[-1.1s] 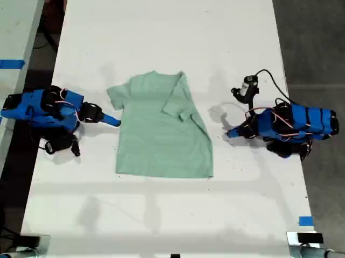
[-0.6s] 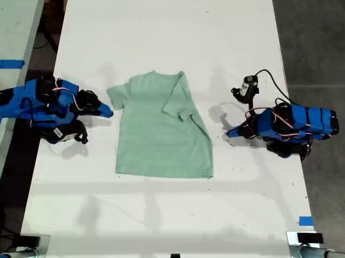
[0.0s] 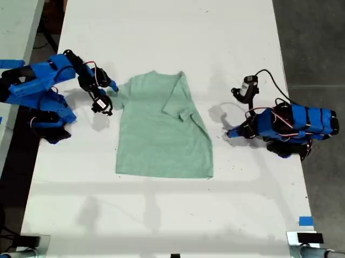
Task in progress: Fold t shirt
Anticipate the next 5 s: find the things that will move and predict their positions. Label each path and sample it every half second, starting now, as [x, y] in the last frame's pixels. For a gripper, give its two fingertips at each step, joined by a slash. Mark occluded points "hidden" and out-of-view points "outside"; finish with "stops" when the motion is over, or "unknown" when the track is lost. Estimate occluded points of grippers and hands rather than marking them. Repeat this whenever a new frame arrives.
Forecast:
robot's left gripper: [111, 88]/[118, 85] [112, 95]/[112, 95] [122, 82]/[122, 82] [148, 95]/[148, 95] [158, 103]/[164, 102] [121, 96]/[121, 96] [120, 124]/[121, 122] [120, 123]/[124, 119] [121, 118]/[124, 113] stops

